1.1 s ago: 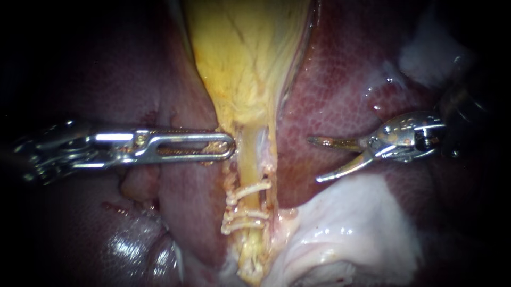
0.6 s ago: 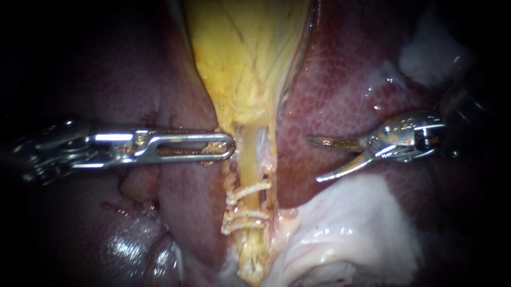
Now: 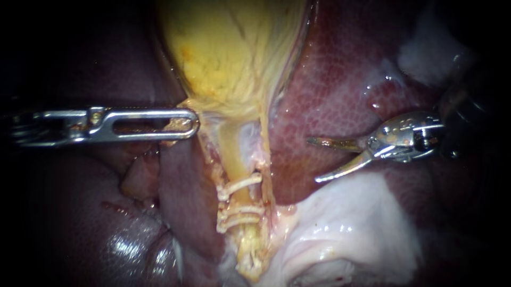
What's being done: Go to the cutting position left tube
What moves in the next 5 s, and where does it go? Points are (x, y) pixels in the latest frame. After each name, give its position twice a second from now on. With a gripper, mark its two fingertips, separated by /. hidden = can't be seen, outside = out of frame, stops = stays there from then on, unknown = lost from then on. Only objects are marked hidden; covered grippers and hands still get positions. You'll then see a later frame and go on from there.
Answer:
yellowish duct with white clips: (240, 190) (238, 189) (235, 189) (233, 189) (232, 189) (230, 189) (225, 188) stops
left gripper: (199, 123)/(196, 125) (193, 121)/(190, 124) (187, 119)/(184, 122) (182, 118)/(180, 121) (180, 119)/(178, 122) (178, 119)/(176, 122) (176, 113)/(173, 116) (176, 112)/(173, 115) (178, 112)/(176, 116) (181, 112)/(178, 115) (182, 112)/(180, 115)
right gripper: (307, 141)/(315, 181) (287, 155)/(294, 194) (266, 169)/(272, 207) (250, 180)/(253, 216) (239, 185)/(239, 218) (230, 189)/(229, 220) (222, 195)/(223, 226) (215, 194)/(216, 224) (199, 193)/(201, 226) (184, 192)/(191, 224) (176, 191)/(183, 223)

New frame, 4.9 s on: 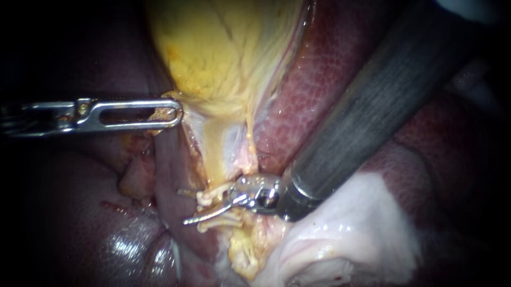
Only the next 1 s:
right gripper: (176, 191)/(184, 223) (176, 191)/(182, 222) (192, 218)/(191, 222)

